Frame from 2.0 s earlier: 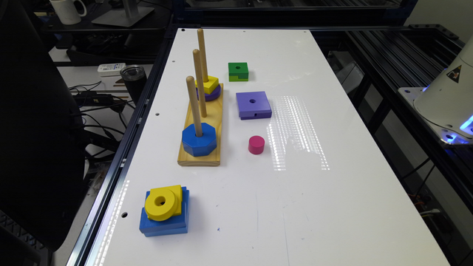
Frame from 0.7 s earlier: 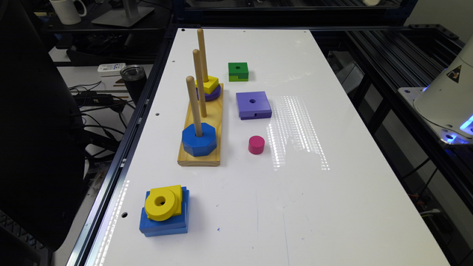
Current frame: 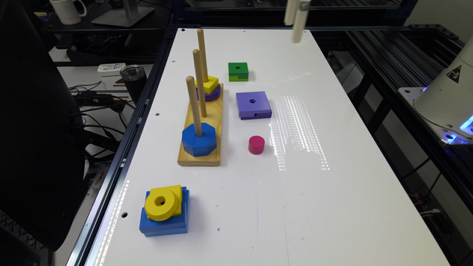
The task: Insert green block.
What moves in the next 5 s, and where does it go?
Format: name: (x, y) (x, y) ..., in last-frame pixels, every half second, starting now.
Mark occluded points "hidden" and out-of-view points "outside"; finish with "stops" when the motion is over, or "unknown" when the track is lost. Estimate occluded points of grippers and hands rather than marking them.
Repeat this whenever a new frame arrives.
gripper: (294, 25) (257, 43) (244, 49) (243, 50) (243, 50) (243, 59) (241, 68) (241, 74) stops

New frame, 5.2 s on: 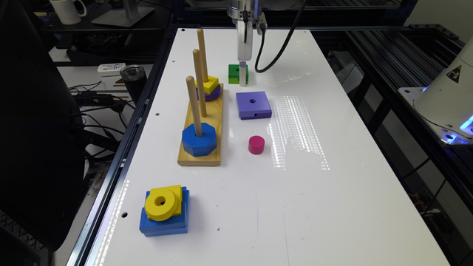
green block: (238, 74) (238, 74) (238, 73) (237, 70) (237, 57) (239, 38) (241, 17) (243, 3) hidden hidden hidden
gripper: (241, 74) (241, 74) (241, 74) (240, 72) (240, 61) (241, 42) (244, 21) (246, 1) outside stops

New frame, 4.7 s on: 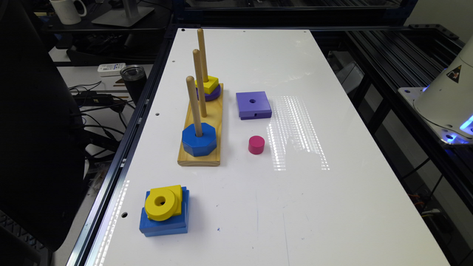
green block: hidden hidden hidden hidden (234, 5) (226, 13) (215, 29) (205, 45) (199, 53) stops
gripper: outside outside outside outside outside (232, 15) (223, 33) (212, 49) (207, 57) stops

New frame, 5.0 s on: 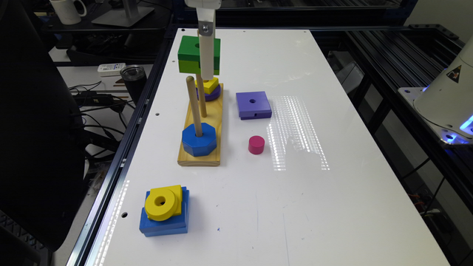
green block: (199, 55) (199, 55) (199, 55) (198, 55) (196, 54) (194, 55) (193, 59) (193, 63) (193, 65) stops
gripper: (207, 58) (208, 59) (208, 59) (207, 58) (204, 57) (203, 59) (202, 60) (201, 65) (202, 68) stops

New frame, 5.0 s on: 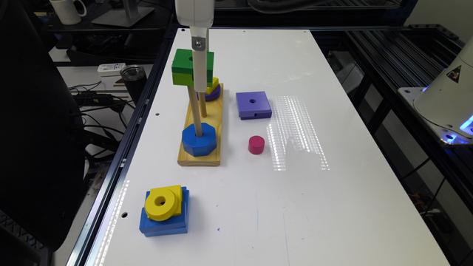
green block: (193, 67) (191, 71) (191, 71) (191, 71) (191, 71) (191, 73) (189, 75) (188, 76) (188, 78) stops
gripper: (201, 71) (201, 75) (201, 75) (201, 75) (201, 75) (201, 75) (200, 78) (194, 79) stops

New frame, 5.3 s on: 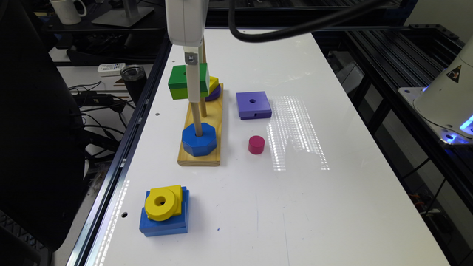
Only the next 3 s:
green block: (189, 81) (190, 85) (190, 86) (191, 90) (191, 91) (197, 121) (198, 129)
gripper: (195, 81) (196, 83) (197, 86) (197, 90) stops

